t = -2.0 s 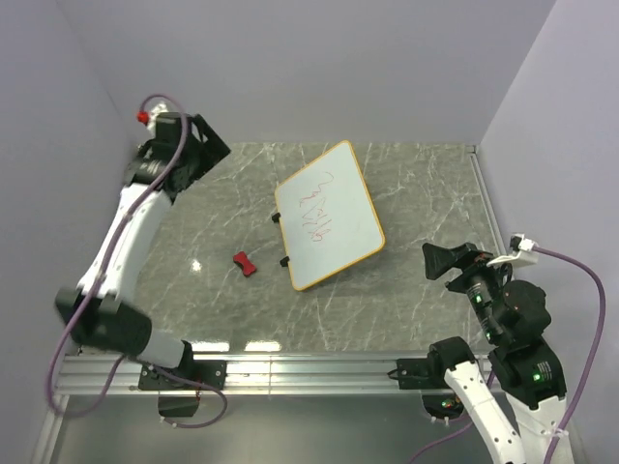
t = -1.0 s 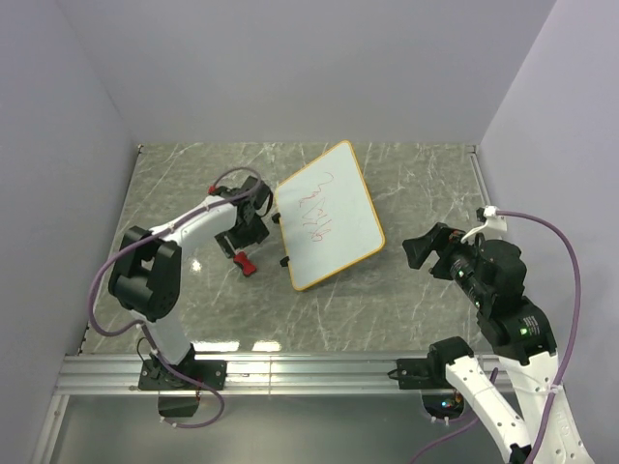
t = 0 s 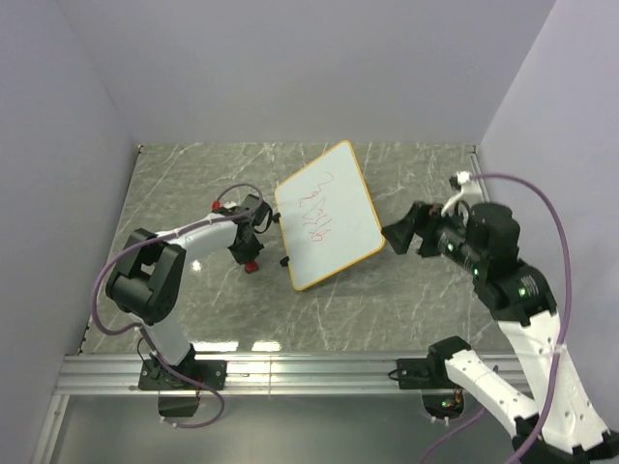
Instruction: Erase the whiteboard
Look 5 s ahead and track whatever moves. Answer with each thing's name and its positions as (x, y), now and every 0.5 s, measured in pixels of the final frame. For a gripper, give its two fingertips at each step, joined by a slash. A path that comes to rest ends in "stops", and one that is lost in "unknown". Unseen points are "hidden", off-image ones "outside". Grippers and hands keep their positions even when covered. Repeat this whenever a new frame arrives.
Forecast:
red bone-shaped eraser: (249, 261) (294, 183) (319, 191) (325, 192) (333, 189) (323, 174) (307, 175) (331, 171) (319, 184) (297, 202) (300, 201)
robot's left gripper: (249, 258)/(250, 258) (292, 177)/(293, 177) (321, 190)/(322, 190) (323, 194)/(324, 194) (339, 187)/(340, 187) (321, 171)/(322, 171) (308, 175)/(309, 175) (336, 171)/(336, 171) (327, 183)/(328, 183) (299, 204)/(299, 204) (303, 200)/(304, 200)
robot's right gripper: (383, 228)/(412, 227) (354, 190)/(379, 193) (348, 193)/(371, 198) (351, 177)/(372, 185) (343, 191)/(357, 196) (346, 196)/(347, 196) stops

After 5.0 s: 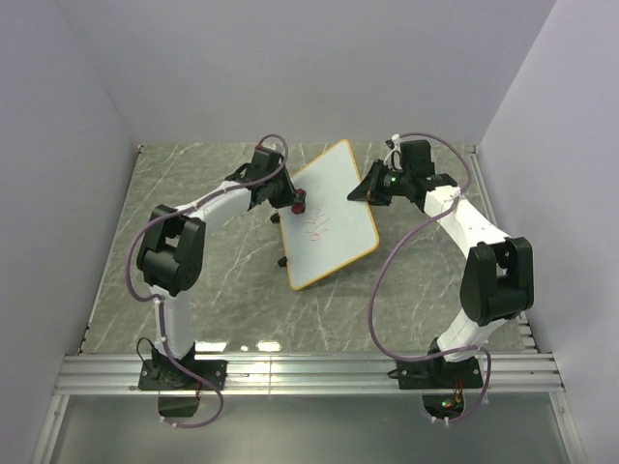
red bone-shaped eraser: (299, 201) (321, 192) (288, 206) (322, 181) (329, 186) (309, 211) (299, 215) (288, 223) (317, 234) (325, 240) (312, 240)
robot's left gripper: (302, 201)/(302, 201) (323, 194)/(324, 194) (290, 207)/(290, 207) (320, 184)/(320, 183) (331, 189)/(332, 189) (310, 217)/(311, 217) (301, 221)/(302, 220) (290, 226)/(291, 225) (320, 235)/(321, 235) (329, 241)/(330, 241) (317, 239)/(317, 239)

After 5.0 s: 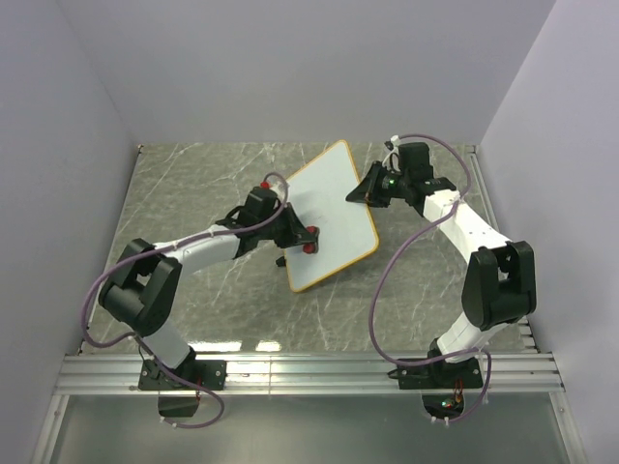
red bone-shaped eraser: (310, 240) (304, 229) (333, 206) (305, 220) (304, 200) (332, 213) (311, 215) (261, 204) (218, 228) (224, 253) (226, 256)
robot's left gripper: (313, 239)/(314, 239) (307, 229)/(307, 228) (341, 203)/(342, 202) (303, 226)/(303, 226) (302, 198)/(303, 198) (339, 213)/(339, 212) (308, 220)/(309, 220) (259, 189)/(260, 188) (216, 243)/(218, 242) (200, 264)/(228, 250) (197, 261)/(227, 248)
robot's right gripper: (348, 199)/(348, 199) (347, 197)/(348, 197) (348, 199)/(348, 199) (349, 199)/(349, 199) (348, 198)/(348, 198) (351, 198)/(351, 199) (351, 199)/(351, 199) (349, 197)/(351, 199) (349, 187)/(371, 198) (373, 228)/(397, 239) (378, 241)/(403, 252)

